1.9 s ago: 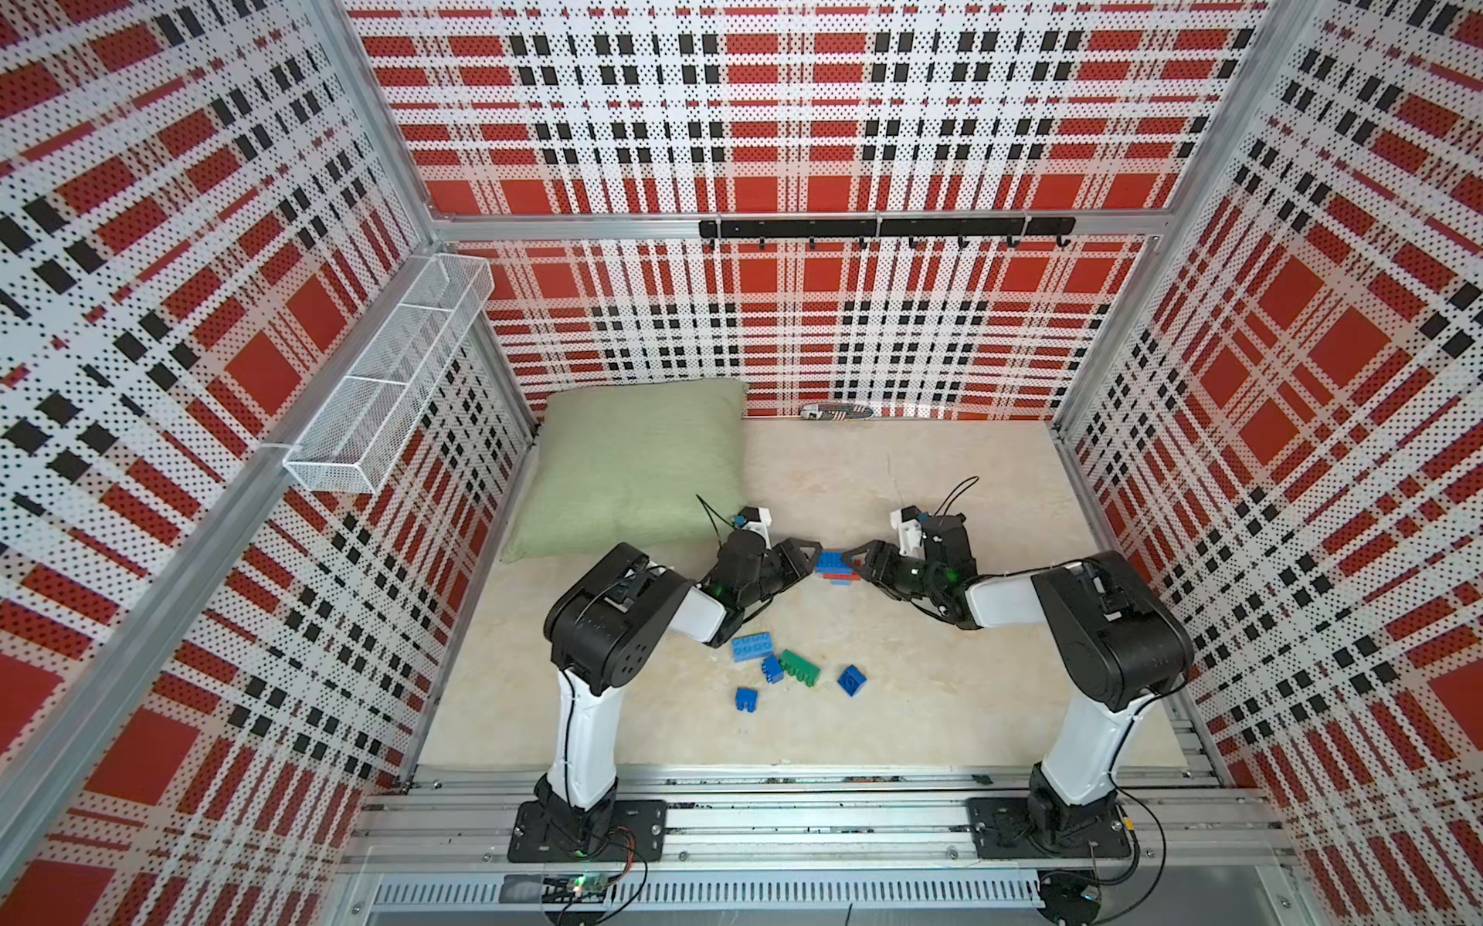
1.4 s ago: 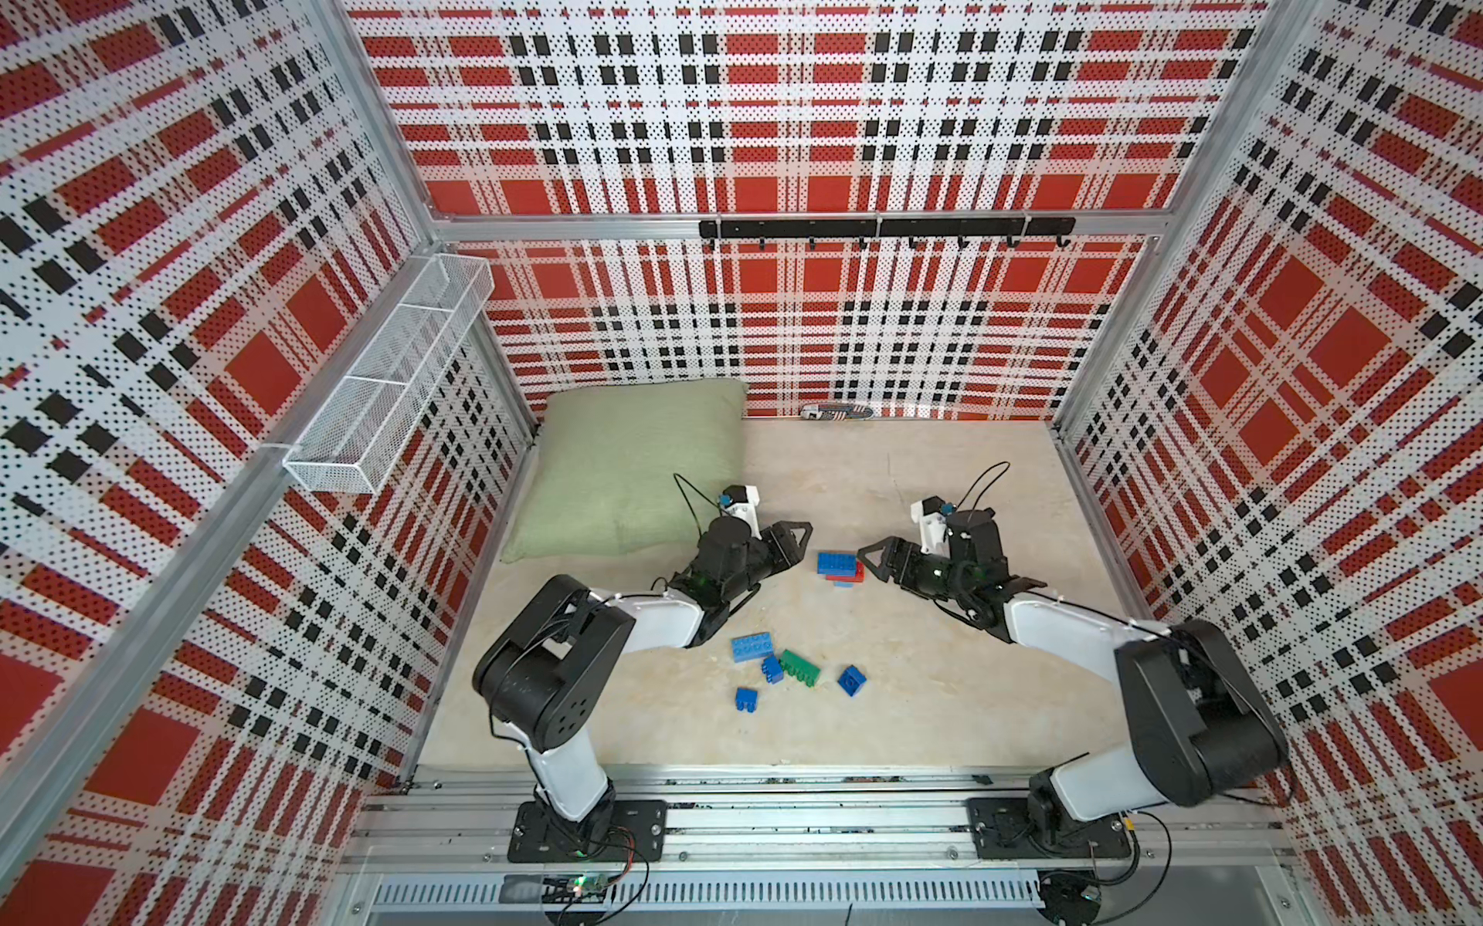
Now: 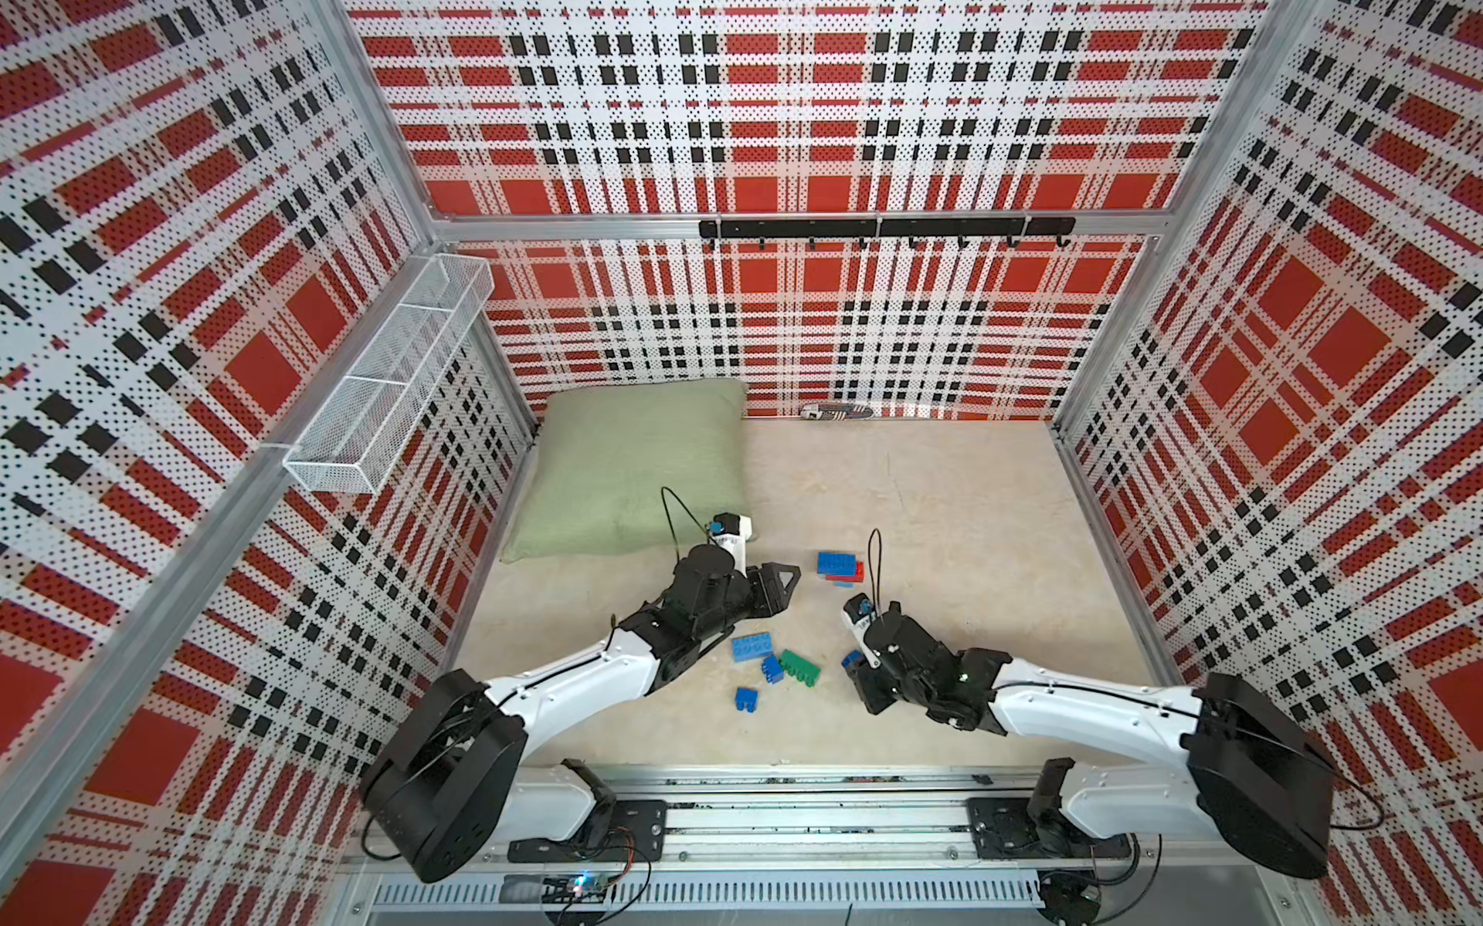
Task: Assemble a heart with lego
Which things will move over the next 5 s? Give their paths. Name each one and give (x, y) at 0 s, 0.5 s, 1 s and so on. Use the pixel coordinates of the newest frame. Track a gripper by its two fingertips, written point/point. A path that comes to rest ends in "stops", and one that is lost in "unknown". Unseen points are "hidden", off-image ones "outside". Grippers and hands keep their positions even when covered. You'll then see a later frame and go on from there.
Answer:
small blue lego brick: (855, 664) hidden hidden hidden (837, 523) (870, 529) (888, 533) (899, 534) (895, 535) (886, 555) (870, 562)
robot's left gripper: (776, 577)/(800, 574) (822, 608)/(844, 613) (844, 602)/(863, 610) (862, 603)/(874, 609) (834, 541)/(848, 546) (862, 521)/(875, 537) (885, 532)/(896, 552) (890, 525)/(901, 546) (870, 509)/(897, 549) (792, 527)/(822, 528) (807, 552)/(833, 547)
robot's right gripper: (848, 668)/(861, 660) (845, 618)/(858, 605) (850, 614)/(862, 600) (862, 610)/(875, 596) (875, 593)/(927, 559) (913, 539)/(905, 567) (912, 521)/(892, 542) (907, 523)/(894, 536) (919, 510)/(913, 519) (888, 555)/(892, 562) (871, 553)/(875, 559)

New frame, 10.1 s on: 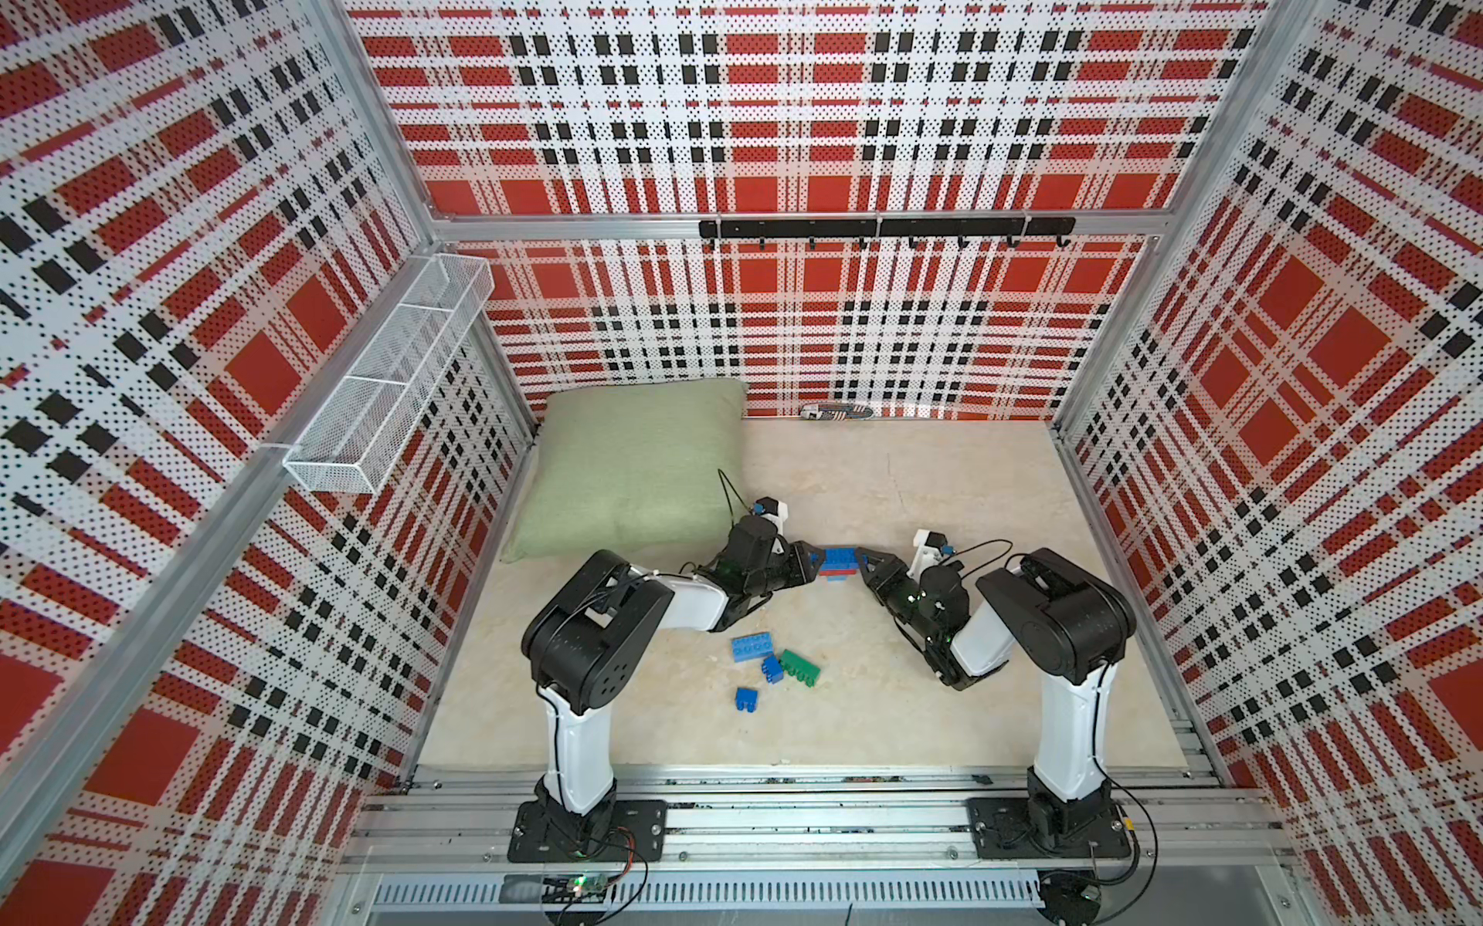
green lego brick: (799, 667) (799, 667) (799, 667) (799, 667) (799, 667) (808, 651) (834, 605) (841, 598) (844, 598) (843, 575) (844, 545)
robot's left gripper: (810, 560)/(826, 557) (812, 553)/(831, 549) (807, 555)/(827, 551) (781, 541)/(806, 537) (731, 576)/(760, 571) (723, 574)/(751, 568) (758, 563)/(785, 564) (834, 574)/(850, 584) (850, 572)/(855, 576) (834, 543)/(841, 542) (834, 525)/(839, 519)
robot's right gripper: (856, 559)/(862, 567) (859, 569)/(871, 582) (862, 561)/(877, 575) (849, 569)/(876, 576) (805, 686)/(835, 666) (799, 682)/(814, 667) (832, 623)/(841, 618) (847, 608)/(848, 607) (853, 613)/(852, 610) (868, 577)/(870, 579) (878, 543)/(872, 553)

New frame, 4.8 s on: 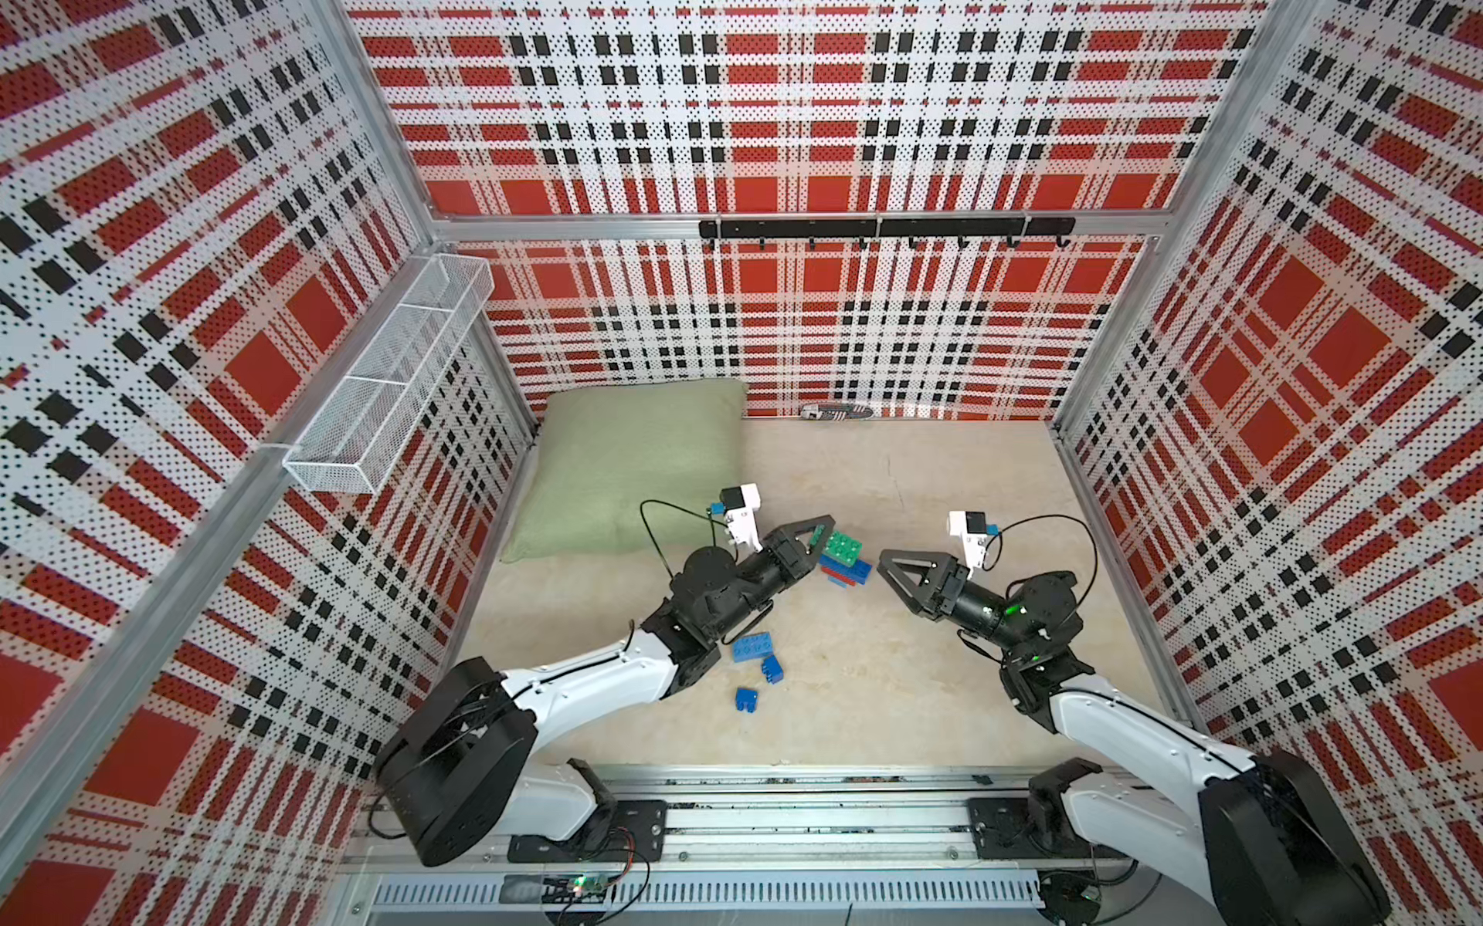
green lego brick: (839, 546) (854, 542) (870, 539) (885, 535) (880, 552) (876, 567) stops
robot's left gripper: (826, 526)/(832, 521) (839, 525)/(843, 518) (839, 523)/(843, 516) (800, 517)/(816, 505) (814, 530)/(834, 522) (814, 546)/(833, 538) (820, 558)/(839, 550) (815, 564)/(833, 557) stops
robot's right gripper: (882, 555)/(878, 566) (866, 536)/(859, 545) (865, 533)/(861, 538) (898, 529)/(896, 536) (888, 559)/(890, 567) stops

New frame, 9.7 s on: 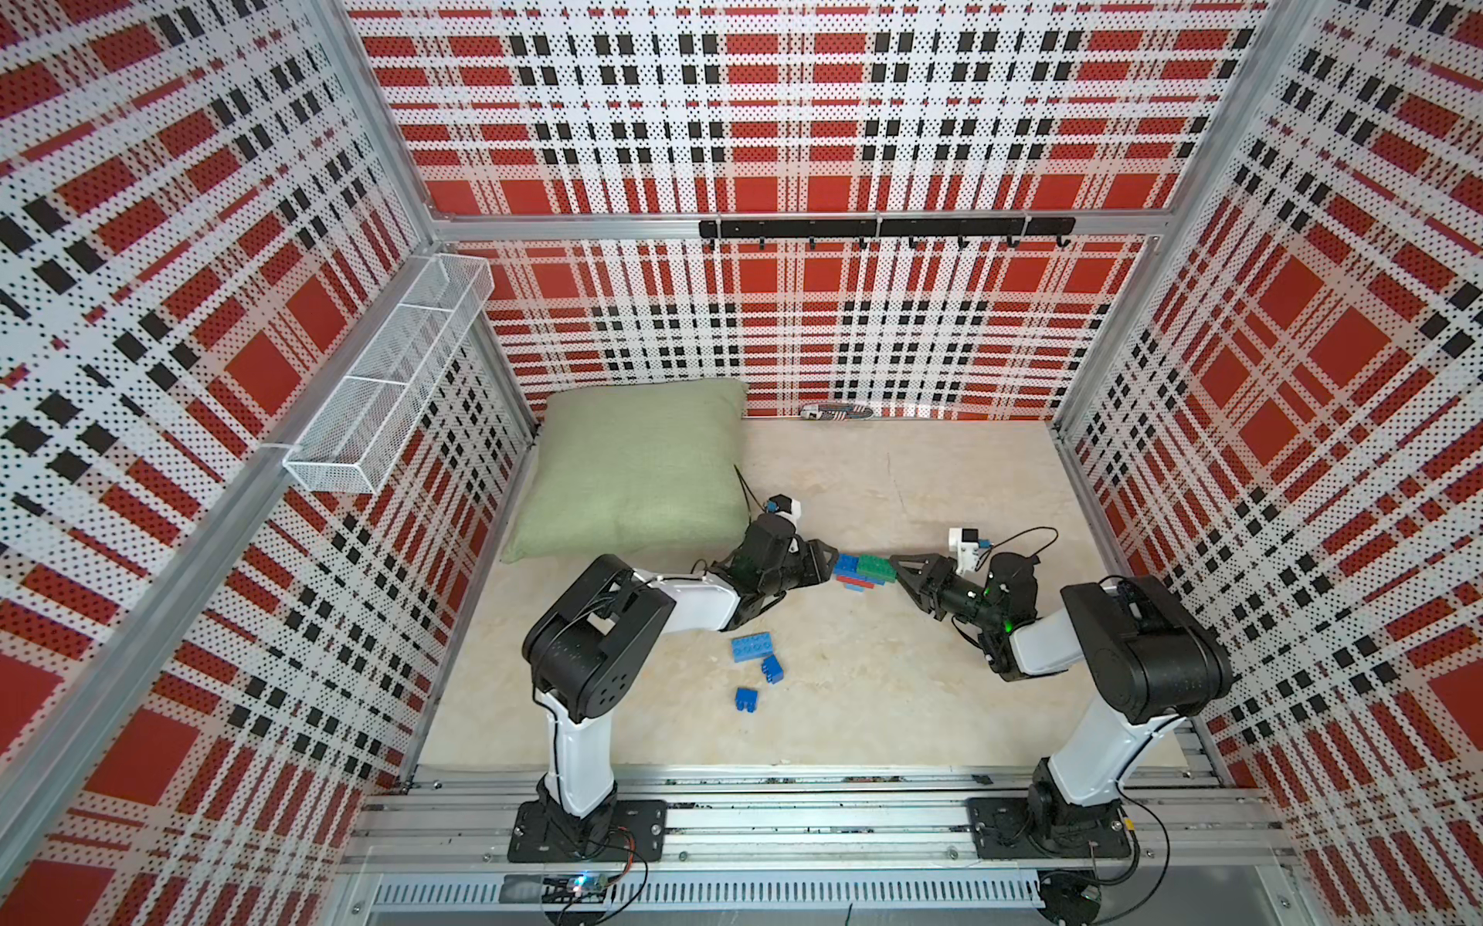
robot's left gripper: (818, 558)/(837, 554) (819, 558)/(836, 554) (819, 558)/(836, 555) (820, 560)/(837, 556) (822, 563)/(839, 560) (826, 570)/(842, 567) (822, 572)/(836, 569) (822, 571)/(836, 568) (819, 560)/(834, 556) (814, 552)/(831, 548) (765, 562)/(791, 557)
robot's right gripper: (890, 559)/(893, 571) (889, 556)/(893, 569) (886, 557)/(892, 575) (875, 555)/(884, 575) (873, 558)/(882, 578) (871, 556)/(881, 577) (871, 556)/(884, 576) (872, 557)/(883, 572) (874, 575)/(887, 591) (873, 559)/(892, 576) (846, 578)/(878, 577)

